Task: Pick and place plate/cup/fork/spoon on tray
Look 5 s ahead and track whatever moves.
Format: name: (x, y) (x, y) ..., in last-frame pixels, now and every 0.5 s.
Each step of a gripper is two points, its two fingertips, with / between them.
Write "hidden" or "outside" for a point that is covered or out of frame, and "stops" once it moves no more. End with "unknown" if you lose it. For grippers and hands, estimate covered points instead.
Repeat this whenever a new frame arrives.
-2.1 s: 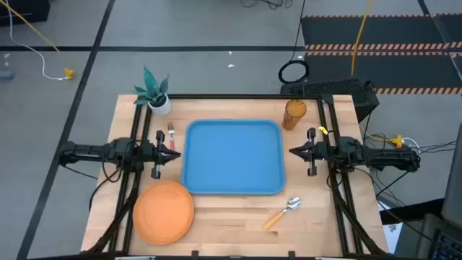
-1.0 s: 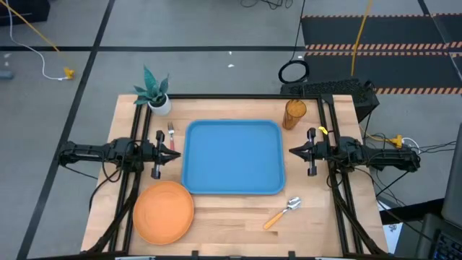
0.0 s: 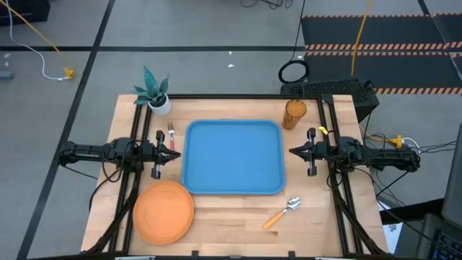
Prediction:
robot's left gripper: (181, 155)/(181, 157) (181, 155)/(181, 157) (181, 155)/(181, 157) (181, 155)/(181, 157) (181, 155)/(180, 156) (180, 154)/(180, 156) (180, 154)/(180, 156) (180, 154)/(180, 156) (178, 151)/(177, 153) (163, 134)/(163, 135) (185, 138)/(185, 140)
robot's right gripper: (289, 152)/(289, 152) (289, 152)/(289, 152) (289, 152)/(289, 152) (293, 148)/(293, 148) (312, 132)/(312, 132) (302, 112)/(302, 112) (296, 103)/(296, 103) (290, 111)/(290, 111) (293, 109)/(293, 109) (293, 110)/(293, 110) (295, 121)/(295, 121)

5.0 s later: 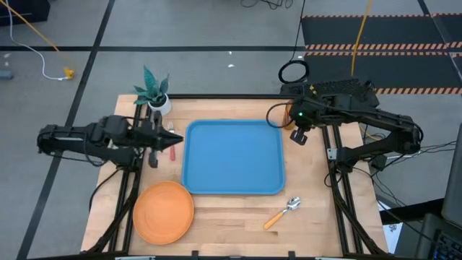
amber cup: (293, 115) (293, 115) (293, 115) (293, 115) (292, 114) hidden hidden hidden (269, 120) stops
robot's left gripper: (185, 138)/(185, 140) (204, 143)/(204, 145) (204, 144)/(204, 146) (204, 145)/(204, 146) (204, 145)/(203, 147) (205, 144)/(205, 146) (205, 144)/(205, 146) (205, 144)/(205, 146) (206, 144)/(206, 146) (211, 145)/(211, 147) (211, 145)/(211, 147)
robot's right gripper: (295, 121)/(295, 121) (298, 118)/(298, 118) (297, 114)/(297, 110) (291, 118)/(292, 113) (293, 121)/(294, 116) (293, 117)/(293, 117) (286, 114)/(286, 113) (276, 124)/(276, 124) (268, 134)/(268, 134) (270, 132)/(271, 132) (270, 130)/(270, 130)

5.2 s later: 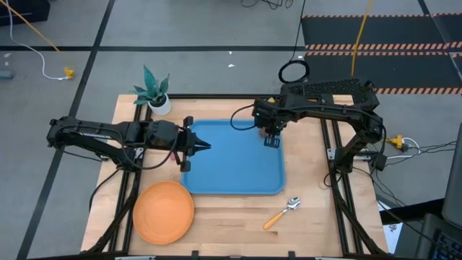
robot's left gripper: (211, 145)/(211, 147) (211, 145)/(211, 147) (211, 145)/(211, 147) (211, 145)/(211, 147) (211, 145)/(211, 147) (211, 146)/(211, 147) (208, 155)/(208, 156) (200, 180)/(200, 182) (194, 204)/(192, 210) (181, 230)/(179, 238) (176, 235)/(175, 243)
robot's right gripper: (269, 130)/(269, 129) (269, 128)/(270, 125) (269, 126)/(271, 122) (267, 128)/(269, 121) (261, 130)/(263, 123) (257, 126)/(260, 118) (253, 149)/(256, 140) (253, 192)/(252, 182) (251, 191)/(252, 182) (248, 188)/(248, 179) (245, 186)/(244, 176)

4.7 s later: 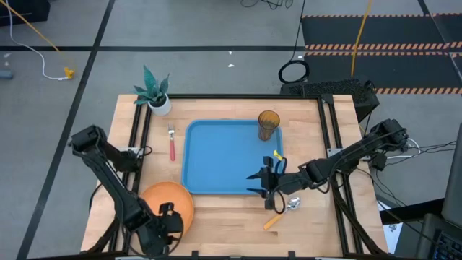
orange plate: (163, 212) (163, 212) (163, 212) (163, 212) (162, 210) (161, 207) (169, 198) (186, 181) (209, 161) (232, 142) (242, 152)
robot's left gripper: (179, 233)/(178, 241) (175, 238)/(175, 246) (176, 240)/(176, 248) (176, 237)/(176, 243) (171, 238)/(172, 239) (163, 232)/(163, 233) (160, 222)/(160, 222) (177, 197)/(177, 197) (212, 173)/(212, 173) (228, 170)/(228, 170) (235, 178)/(235, 179)
robot's right gripper: (246, 188)/(246, 178) (244, 183)/(244, 173) (243, 180)/(243, 171) (243, 180)/(243, 171) (243, 181)/(243, 171) (243, 181)/(243, 172) (248, 190)/(247, 181) (254, 194)/(254, 185) (272, 174)/(273, 165) (278, 161)/(281, 152) (277, 162)/(279, 153)

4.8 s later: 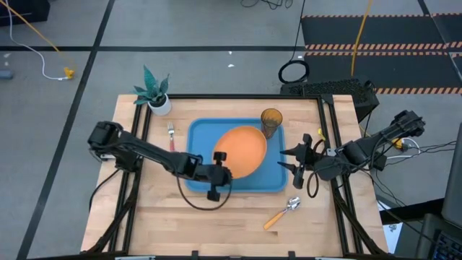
robot's left gripper: (233, 178)/(233, 178) (237, 177)/(237, 178) (237, 177)/(237, 178) (240, 173)/(239, 174) (241, 173)/(240, 175) (241, 170)/(240, 172) (223, 155)/(224, 157) (197, 141)/(198, 142) (179, 140)/(187, 143) (165, 141)/(173, 141) (169, 140)/(175, 140)
robot's right gripper: (278, 161)/(280, 153) (277, 162)/(279, 153) (277, 162)/(279, 153) (276, 162)/(278, 153) (276, 162)/(278, 153) (276, 162)/(278, 153) (276, 164)/(278, 155) (277, 176)/(277, 167) stops

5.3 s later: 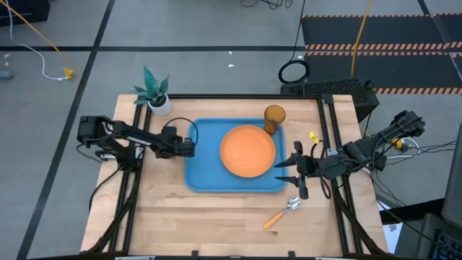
pink-handled fork: (172, 142) (174, 141) hidden hidden (212, 157) (216, 158) (219, 156) stops
robot's left gripper: (172, 139)/(177, 139) (174, 139)/(176, 139) (179, 139)/(180, 139) (195, 138)/(197, 138) (211, 157)/(212, 157) (217, 159)/(218, 159) (218, 153)/(220, 153) (218, 152)/(219, 152) (214, 151)/(216, 151) (218, 151)/(220, 151) (219, 151)/(221, 151)

